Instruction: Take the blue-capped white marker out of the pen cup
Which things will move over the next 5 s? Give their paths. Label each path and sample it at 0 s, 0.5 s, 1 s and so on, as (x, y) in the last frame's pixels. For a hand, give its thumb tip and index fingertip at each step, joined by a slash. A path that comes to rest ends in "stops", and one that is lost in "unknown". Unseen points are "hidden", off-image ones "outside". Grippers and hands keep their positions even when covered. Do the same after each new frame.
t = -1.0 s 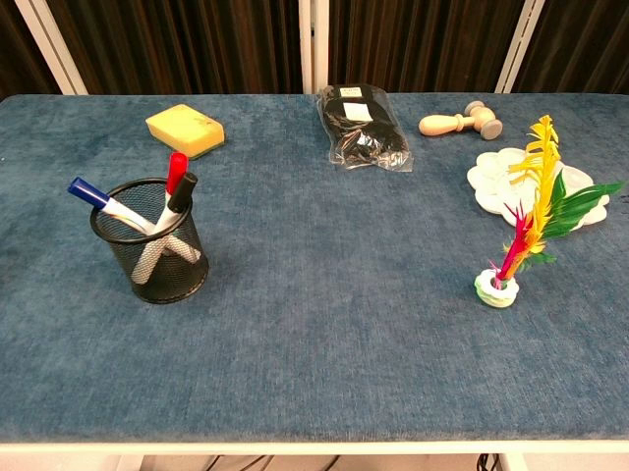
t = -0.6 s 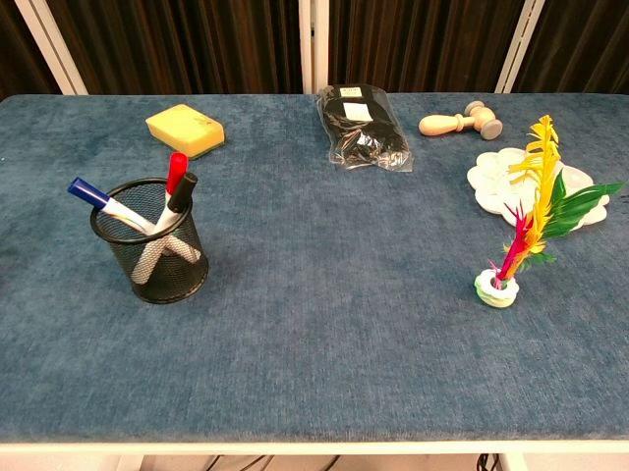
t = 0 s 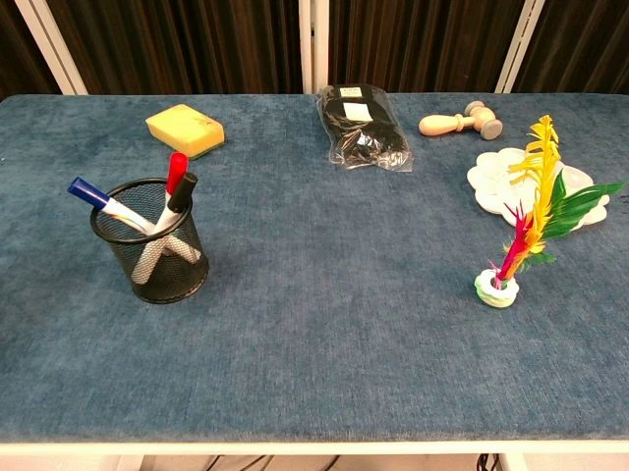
blue-capped white marker: (133, 220) (133, 220) (133, 220) (133, 220) (133, 220) (133, 220) (133, 220) (132, 219) (127, 211) (109, 183) (49, 64)
red-capped white marker: (173, 203) (173, 203) (173, 203) (173, 203) (173, 203) (173, 203) (173, 203) (170, 202) (158, 196) (149, 197) (147, 197)
five-fingered robot hand: outside (5, 235)/(78, 124) (72, 234)/(125, 153) (84, 207)/(120, 157) (84, 208)/(106, 168) (92, 206)/(104, 178) (96, 207)/(103, 182) (97, 208)/(100, 186) (92, 201)/(91, 180) (70, 173)/(69, 148) outside

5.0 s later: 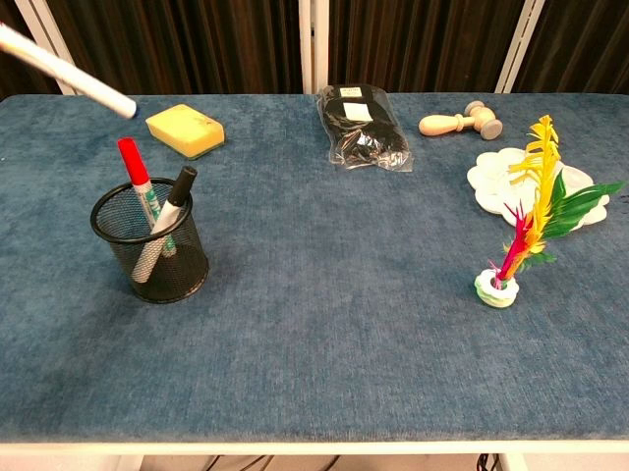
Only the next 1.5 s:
blue-capped white marker: (49, 64) (65, 106) (86, 219) (90, 221)
five-fingered robot hand: outside (30, 98)/(20, 75) (64, 177)/(85, 92) outside

